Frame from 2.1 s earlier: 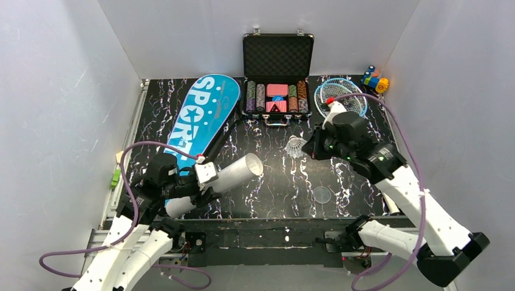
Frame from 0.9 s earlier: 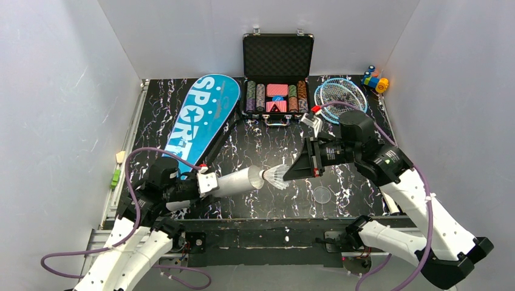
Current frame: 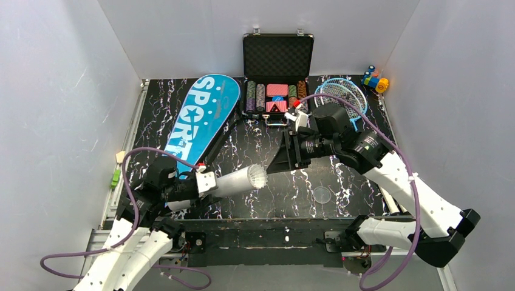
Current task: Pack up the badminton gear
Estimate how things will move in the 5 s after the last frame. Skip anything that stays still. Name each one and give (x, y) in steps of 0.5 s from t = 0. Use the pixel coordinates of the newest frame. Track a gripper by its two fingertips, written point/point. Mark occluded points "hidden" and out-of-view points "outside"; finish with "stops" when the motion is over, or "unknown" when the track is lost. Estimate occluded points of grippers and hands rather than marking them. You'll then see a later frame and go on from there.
clear round tube lid: (322, 195) (322, 195) (322, 195) (322, 195) (322, 195) (322, 195) (322, 195) (314, 185) (294, 156) (289, 143) (286, 144)
robot's right gripper: (266, 171)/(274, 170) (260, 176)/(270, 174) (249, 179)/(262, 175) (264, 161)/(280, 156) (301, 167)/(315, 172) (306, 192)/(319, 197) (311, 191)/(323, 195) (314, 190)/(314, 190) (295, 162)/(295, 162) (286, 151)/(286, 151) (285, 148)/(285, 148)

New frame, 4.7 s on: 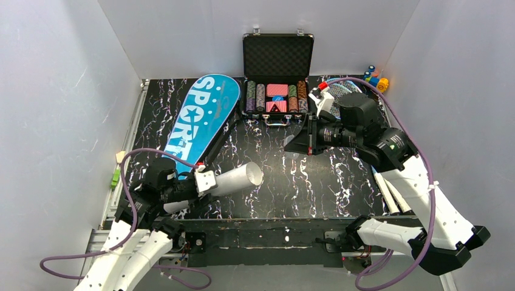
clear round tube lid: (289, 143) (284, 145) (278, 147) (264, 154) (256, 166) (253, 166) (252, 168) (252, 169) (252, 170) (251, 168) (251, 161)
robot's right gripper: (285, 148)/(285, 148) (281, 150)/(281, 150) (273, 149)/(273, 149) (260, 161)/(260, 161) (254, 170)/(254, 170) (253, 170)/(253, 170) (250, 172)/(250, 172) (249, 175)/(250, 174) (249, 175)/(250, 174) (246, 169)/(248, 168) (252, 162)/(254, 161)

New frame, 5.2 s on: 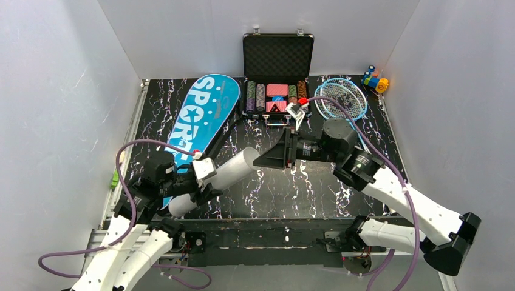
white shuttlecock tube: (214, 182) (187, 151) (162, 141) (156, 145) (155, 145) (154, 146) stops
clear round tube lid: (252, 158) (217, 114) (184, 100) (175, 106) (174, 108) hidden hidden (169, 108) stops
robot's left gripper: (218, 177)/(223, 190) (194, 131)/(205, 139) (156, 135)/(167, 137) (154, 142)/(166, 145) (150, 140)/(170, 145) (154, 138)/(175, 143) (185, 149)/(202, 160) (198, 154)/(206, 159) (204, 154)/(204, 154) (203, 148)/(203, 148) (200, 149)/(207, 155)
robot's right gripper: (254, 161)/(256, 160) (281, 138)/(291, 141) (284, 147)/(296, 150) (284, 150)/(295, 153) (283, 149)/(296, 153) (282, 149)/(296, 153) (283, 150)/(297, 154) (283, 151)/(297, 155) (283, 152)/(296, 156) stops

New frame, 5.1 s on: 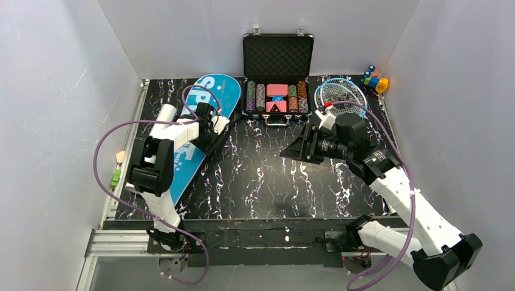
blue racket bag: (200, 135) (201, 135) (201, 139) (207, 145) (208, 148) (208, 148) (208, 148) (211, 149) (216, 150) (219, 150) (224, 149)
robot's left gripper: (201, 149)/(207, 154) (206, 151)/(206, 151) (200, 129)/(200, 129) (212, 144)/(212, 144) (213, 149)/(213, 149) (214, 149)/(214, 149) (213, 150)/(213, 150) (214, 152)/(222, 158) (221, 143)/(228, 148) (221, 142)/(221, 142) (222, 129)/(222, 129)
robot's right gripper: (281, 152)/(292, 156) (282, 155)/(292, 159) (274, 155)/(286, 159) (249, 142)/(261, 146) (237, 133)/(247, 138) (235, 130)/(244, 136) (234, 131)/(241, 136) (238, 132)/(238, 132) (237, 134)/(237, 134) (239, 133)/(239, 133) (252, 132)/(254, 133)

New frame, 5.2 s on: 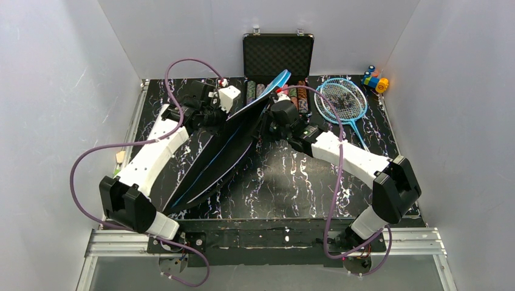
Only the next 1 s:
blue racket bag: (225, 149) (232, 145) (236, 145)
robot's left gripper: (222, 128)/(222, 128) (230, 129)/(230, 129) (236, 141)/(236, 141)
robot's right gripper: (252, 132)/(255, 133) (267, 128)/(282, 134) (345, 117)/(360, 129)

